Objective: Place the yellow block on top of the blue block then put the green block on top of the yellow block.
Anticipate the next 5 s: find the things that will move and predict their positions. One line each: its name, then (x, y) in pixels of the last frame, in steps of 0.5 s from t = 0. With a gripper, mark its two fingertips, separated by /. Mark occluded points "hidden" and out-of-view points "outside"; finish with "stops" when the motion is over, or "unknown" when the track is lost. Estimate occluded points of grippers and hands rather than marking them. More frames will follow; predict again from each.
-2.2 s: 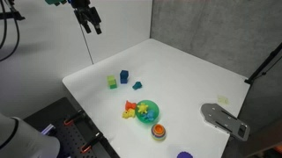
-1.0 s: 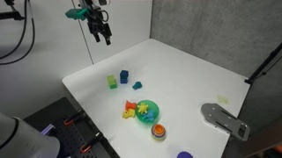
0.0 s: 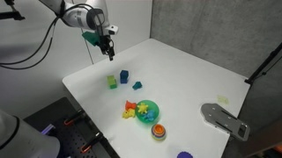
yellow-green block: (111, 80) (111, 80) (111, 80) (112, 80) (112, 80) (113, 78) (117, 72) (122, 68) stops
gripper: (111, 60)/(105, 55) (110, 71)/(106, 65) (110, 77)/(107, 70) (111, 81)/(109, 74) (112, 83)/(109, 76) (114, 79)/(112, 75) (119, 70)/(117, 66) (124, 67)/(122, 64) (125, 70)/(123, 66) (124, 65)/(120, 59) (119, 67)/(115, 61)

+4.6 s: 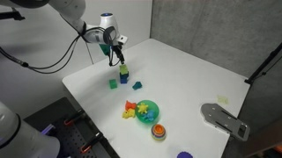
green block: (113, 84) (113, 84) (113, 84) (113, 84) (113, 84) (113, 83) (113, 79) (115, 68) (117, 60) (120, 57) (121, 58)
gripper: (123, 64)/(119, 58) (118, 69)/(114, 63) (115, 74)/(112, 68) (116, 81)/(112, 75) (115, 84)/(112, 78) (114, 84)/(112, 80) (115, 78)/(113, 75) (116, 68)/(114, 65) (118, 59)/(116, 56) (121, 56)/(119, 52) (125, 57)/(123, 54)

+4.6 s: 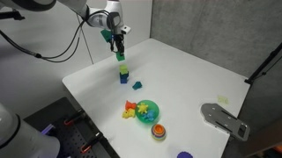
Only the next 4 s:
green block: (120, 56) (121, 59) (122, 62) stops
gripper: (122, 56)/(120, 53) (125, 58)/(123, 55) (125, 61)/(122, 59) (125, 62)/(122, 59) (125, 63)/(121, 59) (125, 59)/(121, 54) (124, 54)/(119, 49) (124, 53)/(119, 47) (127, 54)/(121, 47)

